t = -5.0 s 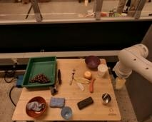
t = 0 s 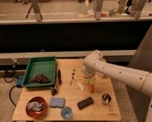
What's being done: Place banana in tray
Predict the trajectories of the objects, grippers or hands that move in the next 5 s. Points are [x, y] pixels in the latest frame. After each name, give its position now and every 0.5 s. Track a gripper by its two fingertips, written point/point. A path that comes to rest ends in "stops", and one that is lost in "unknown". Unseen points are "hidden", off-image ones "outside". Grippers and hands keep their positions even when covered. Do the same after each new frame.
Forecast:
robot's right gripper: [90, 84]/[80, 73] [90, 85]/[80, 74] [90, 86]/[80, 74] [89, 86]/[79, 76] [86, 82]/[81, 76] [83, 80]/[82, 78] [81, 75]/[80, 74] [76, 74]/[74, 72] [77, 76]/[71, 70] [82, 82]/[72, 71] [82, 82]/[73, 72]

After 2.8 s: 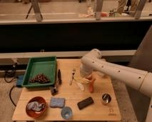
robot's right gripper: [81, 77]/[81, 76] [78, 74]/[78, 73] [76, 74]/[72, 71] [80, 80]/[71, 71] [82, 82]/[72, 72] [82, 83]/[73, 72] [82, 83]/[73, 73] [82, 85]/[74, 74] [82, 85]/[74, 75] [83, 86]/[75, 76] [83, 86]/[75, 76]

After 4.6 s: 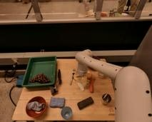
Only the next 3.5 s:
partly peeled banana: [82, 83] [82, 83] [82, 83] [82, 83] [79, 81] [76, 77] [72, 75] [70, 73]
robot's right gripper: [83, 86]/[75, 76] [83, 86]/[75, 76] [80, 83]/[77, 79] [79, 81]/[78, 80] [76, 76]/[76, 76] [73, 74]/[72, 73] [68, 72]/[68, 71] [64, 70]/[64, 69]

